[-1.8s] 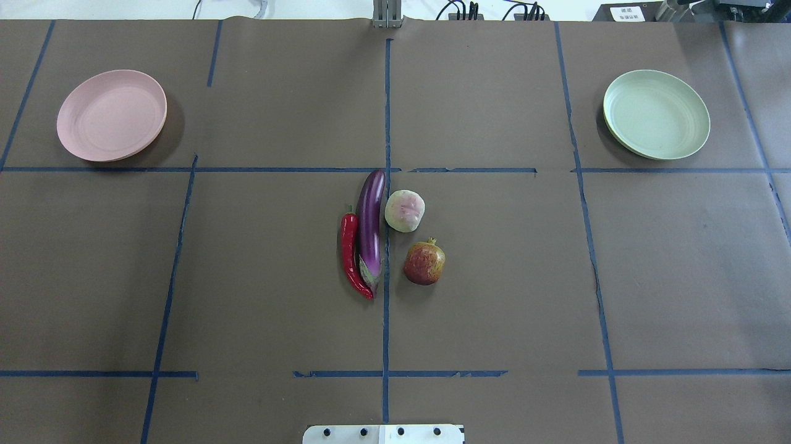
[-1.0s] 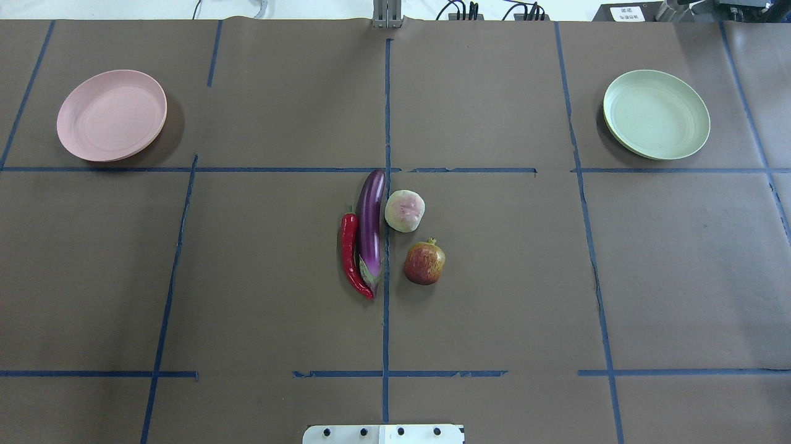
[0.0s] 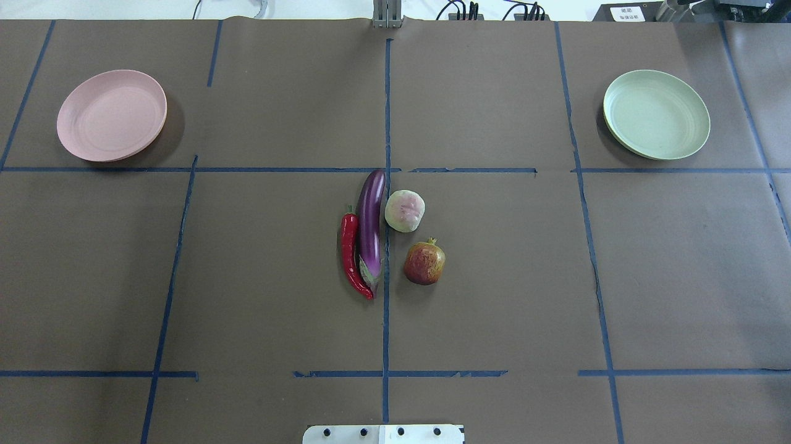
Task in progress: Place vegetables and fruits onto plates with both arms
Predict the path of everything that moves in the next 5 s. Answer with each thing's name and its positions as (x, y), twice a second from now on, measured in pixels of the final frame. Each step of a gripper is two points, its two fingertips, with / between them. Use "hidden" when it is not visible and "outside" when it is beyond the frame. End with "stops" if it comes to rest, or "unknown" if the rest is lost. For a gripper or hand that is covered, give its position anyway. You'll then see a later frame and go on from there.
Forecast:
red-green pomegranate: (424, 263) (424, 263) (424, 263) (424, 263) (424, 263) (424, 263) (426, 261) (488, 218) (552, 172) (626, 102) (660, 94)
robot's left gripper: outside outside outside outside outside outside outside outside (165, 212)/(213, 209) (281, 225)/(328, 224) (314, 241)/(361, 238)
robot's right gripper: outside (720, 204)/(764, 207) (538, 208)/(584, 221) (422, 248)/(471, 264) (404, 254)/(452, 267) (404, 254)/(450, 265) (408, 257)/(443, 266) (439, 247)/(476, 257) (532, 165)/(572, 168) (609, 96)/(645, 98) (641, 91)/(677, 92)

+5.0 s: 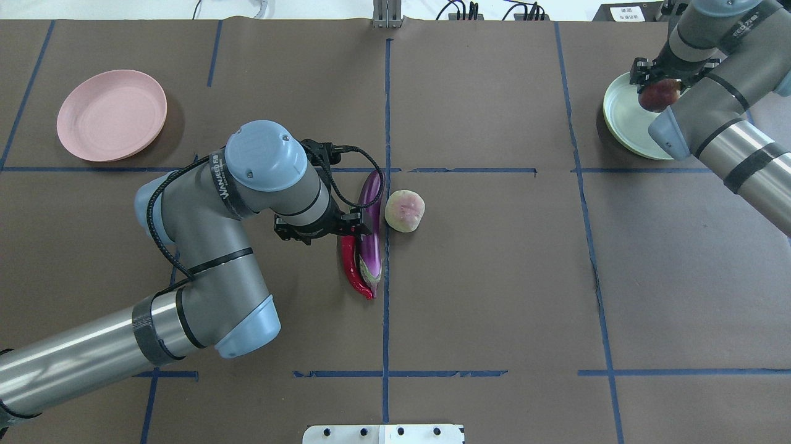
red-green pomegranate: (659, 94) (671, 100) stops
purple eggplant: (371, 227) (371, 227) (371, 227) (371, 227) (372, 226) (365, 204) (311, 151) (211, 93) (127, 63) (99, 66) (91, 73)
pale pink peach: (404, 211) (404, 211) (404, 211) (404, 211) (404, 211) (404, 211) (404, 211) (404, 211) (404, 211) (405, 213) (421, 203)
robot's left gripper: (312, 241)/(359, 238) (339, 241)/(384, 240) (352, 247)/(390, 246) (359, 254)/(390, 254) (358, 254)/(386, 254) (363, 230)/(380, 229) (307, 179)/(325, 177) (203, 118)/(218, 114) (121, 87)/(136, 85) (91, 92)/(106, 89) (85, 97)/(102, 95)
robot's right gripper: (640, 91)/(676, 92) (653, 99)/(688, 98) (650, 99)/(696, 97) (650, 99)/(696, 97) (649, 96)/(695, 94) (612, 85)/(654, 89) (487, 135)/(528, 154) (411, 183)/(450, 209) (388, 190)/(425, 216) (387, 201)/(423, 226) (392, 209)/(421, 228)

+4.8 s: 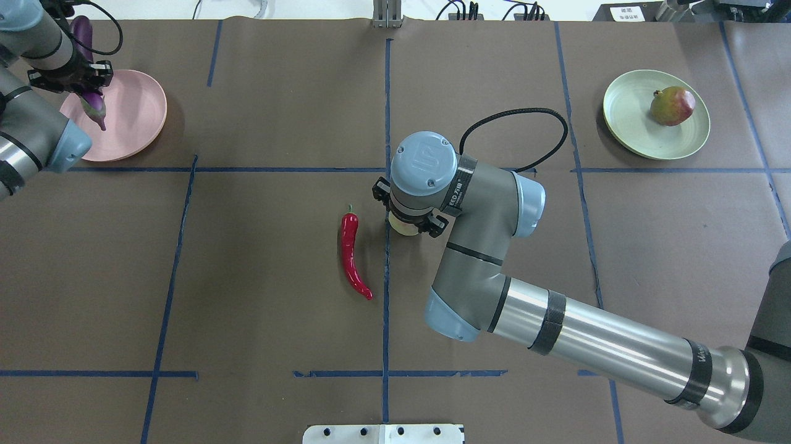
purple eggplant: (88, 72) (96, 77) (104, 82) stops
pale pink peach: (405, 215) (452, 181) (498, 148) (585, 108) (635, 94) (646, 96) (634, 97) stops
red chili pepper: (352, 255) (352, 255) (352, 255) (352, 255) (352, 255) (352, 255) (352, 255) (351, 250) (341, 218) (208, 135) (114, 98)
robot's left gripper: (85, 96)/(100, 94) (86, 95)/(120, 91) (102, 102)/(145, 91) (184, 127)/(225, 109) (266, 159)/(308, 140) (319, 210)/(362, 194) (327, 235)/(370, 228) (338, 246)/(367, 244) (327, 208)/(339, 207) (197, 124)/(210, 121) (93, 84)/(106, 83)
robot's right gripper: (392, 210)/(420, 229) (401, 193)/(430, 212) (467, 149)/(498, 167) (570, 104)/(604, 113) (628, 92)/(663, 97) (629, 97)/(663, 102) (619, 82)/(664, 91) (628, 61)/(672, 75) (636, 64)/(683, 82) (666, 99)/(714, 117) (681, 124)/(730, 143)

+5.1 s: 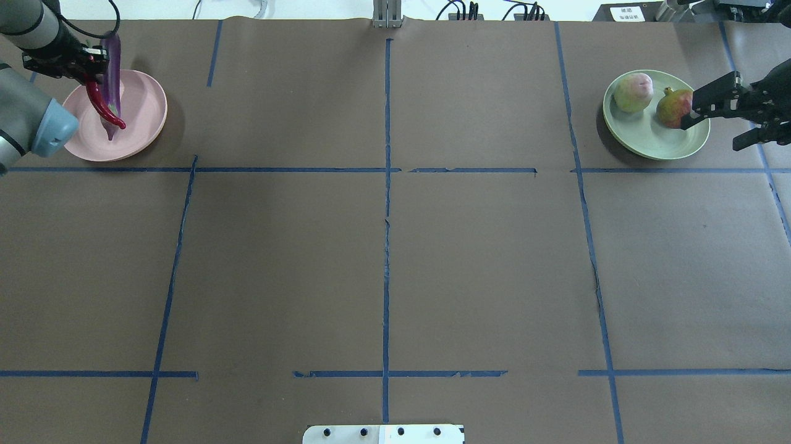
red chili pepper: (99, 94) (123, 103) (134, 106) stops
robot's left gripper: (88, 83)/(101, 82) (102, 85)/(116, 84) (91, 85)/(135, 81) (34, 119)/(81, 114) outside outside outside outside stops
robot's right gripper: (682, 126)/(731, 145) (684, 128)/(733, 147) (674, 138)/(724, 156) (717, 171)/(769, 187) outside outside outside stops

